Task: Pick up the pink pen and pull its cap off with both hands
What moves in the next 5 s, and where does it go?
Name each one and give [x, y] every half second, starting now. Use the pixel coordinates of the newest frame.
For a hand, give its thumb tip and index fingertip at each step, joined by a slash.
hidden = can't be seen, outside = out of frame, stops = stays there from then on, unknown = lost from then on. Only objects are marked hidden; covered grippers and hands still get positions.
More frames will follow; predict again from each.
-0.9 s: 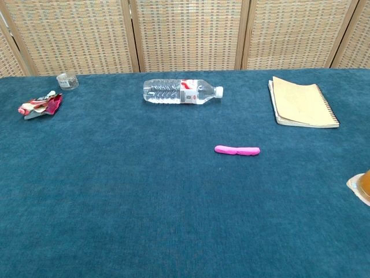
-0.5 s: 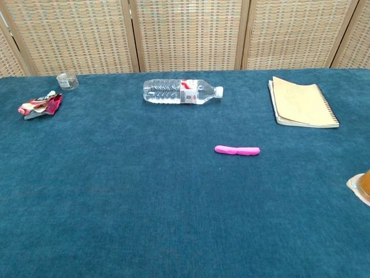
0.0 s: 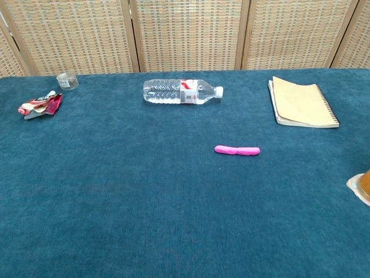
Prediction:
pink pen body: [227, 150] [227, 150] [227, 150] [227, 150] [227, 150] [227, 150] [228, 154] [226, 146] [203, 113] [179, 111] [172, 113]
pink pen cap: [249, 151] [249, 151] [249, 151] [249, 151] [249, 151] [249, 150] [248, 147] [246, 138] [223, 115] [202, 116] [194, 118]
left robot hand: outside outside outside outside outside outside outside outside outside [73, 78]/[98, 39] [105, 98]/[125, 66]
right robot hand: outside [293, 109]/[279, 86] [270, 131]/[259, 115] [251, 149]/[243, 137] [243, 155]/[237, 144] [241, 155]/[237, 147] [240, 153]/[237, 148] [238, 144]/[235, 139] [216, 115]/[216, 110] [193, 115]/[193, 110] [186, 116]/[186, 111]

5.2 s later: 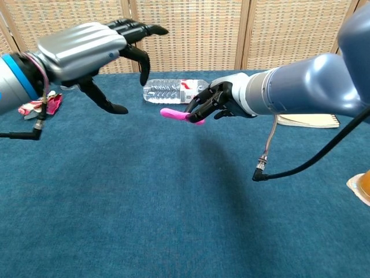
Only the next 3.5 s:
pink pen body: [173, 114] [177, 112] [180, 113] [183, 114] [185, 113] [187, 112] [182, 101] [174, 85]
pink pen cap: [195, 119] [198, 117] [200, 118] [203, 118] [205, 119] [206, 119] [211, 120] [220, 121]
left robot hand: [127, 111]/[143, 85] [156, 122]/[168, 101] [173, 119]/[181, 104] [181, 121]/[186, 110] [184, 119]/[189, 110] [187, 116]/[190, 109] [181, 104]/[183, 97] [170, 86]/[171, 79]
right robot hand: [187, 118]/[187, 112] [190, 114]/[189, 110] [193, 115]/[192, 110] [196, 116]/[195, 111] [198, 116]/[197, 111] [200, 116]/[199, 111] [208, 117]/[206, 112] [220, 119]/[218, 114]

